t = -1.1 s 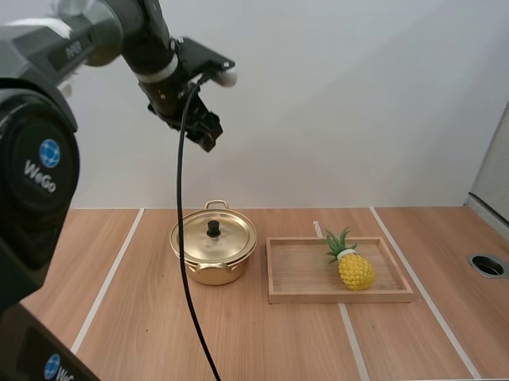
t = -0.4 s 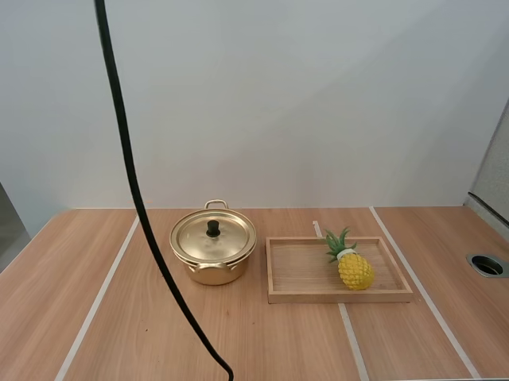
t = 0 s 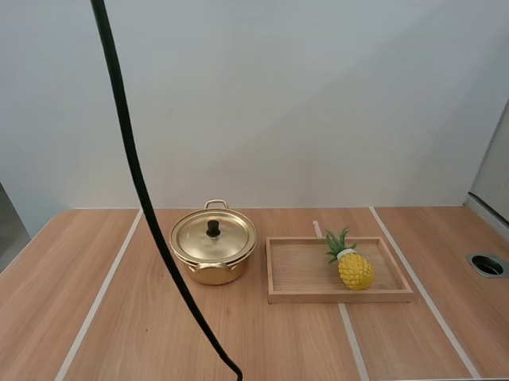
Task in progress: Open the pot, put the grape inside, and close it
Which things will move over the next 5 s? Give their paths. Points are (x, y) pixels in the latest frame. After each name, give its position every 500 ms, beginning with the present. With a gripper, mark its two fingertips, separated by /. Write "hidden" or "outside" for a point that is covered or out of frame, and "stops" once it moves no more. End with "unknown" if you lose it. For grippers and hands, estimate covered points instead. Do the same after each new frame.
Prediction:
robot's left gripper: outside outside outside outside (25, 84)/(25, 84) (124, 214)/(124, 214) (134, 267)/(134, 267) (132, 275)/(132, 275) (133, 275)/(133, 275) (151, 275)/(151, 275) (153, 274)/(153, 274)
robot's right gripper: outside outside outside outside (464, 71)/(464, 71) (391, 209)/(391, 209) (373, 283)/(373, 283) stops

